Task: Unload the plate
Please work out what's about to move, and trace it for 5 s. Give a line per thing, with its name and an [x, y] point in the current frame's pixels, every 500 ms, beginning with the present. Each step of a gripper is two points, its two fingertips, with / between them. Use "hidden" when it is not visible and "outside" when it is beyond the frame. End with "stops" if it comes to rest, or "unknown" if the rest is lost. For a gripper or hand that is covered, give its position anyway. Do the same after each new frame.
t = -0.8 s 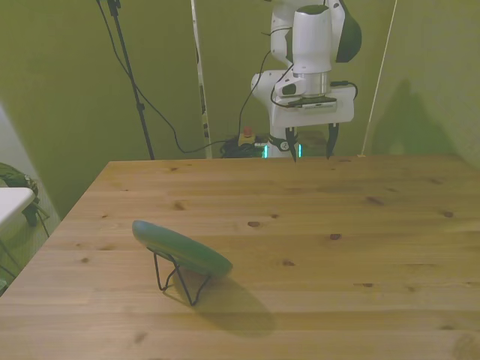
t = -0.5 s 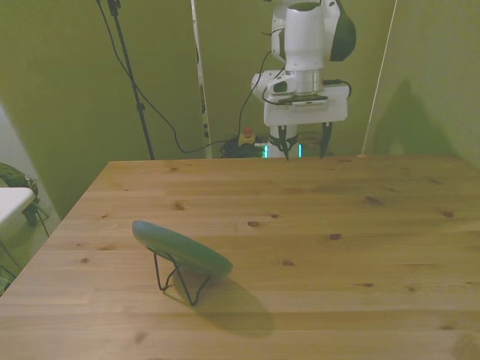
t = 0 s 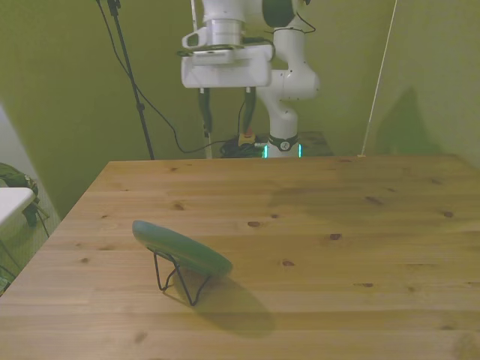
gripper: [213, 131]/[245, 131] [145, 129]/[176, 130] [112, 148]/[134, 151] [96, 155]/[122, 161] [77, 182]/[110, 191] [104, 202]/[143, 206] [109, 218]/[157, 222] [109, 226]/[161, 226] [106, 232]/[159, 225] [107, 242]/[160, 233] [106, 243]/[158, 233]

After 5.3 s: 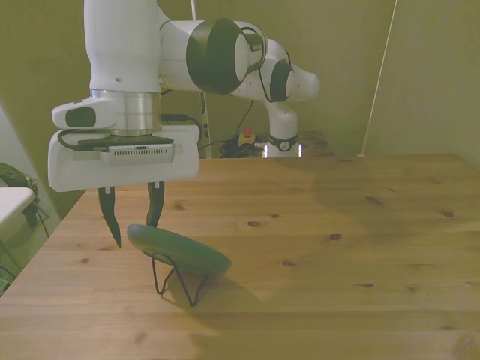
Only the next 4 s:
green plate: [179, 250] [181, 264] [187, 236] [251, 248] [314, 260] [349, 274] [342, 280] stops
black wire plate stand: [185, 274] [187, 286] [204, 277] stops
gripper: [119, 243]/[154, 236] [134, 241]/[148, 238] [136, 221]/[136, 221] [204, 183]/[204, 183] [305, 237]/[305, 237] [302, 274]/[302, 274] [295, 284]/[295, 284] [294, 283]/[296, 283] [281, 244]/[305, 233]

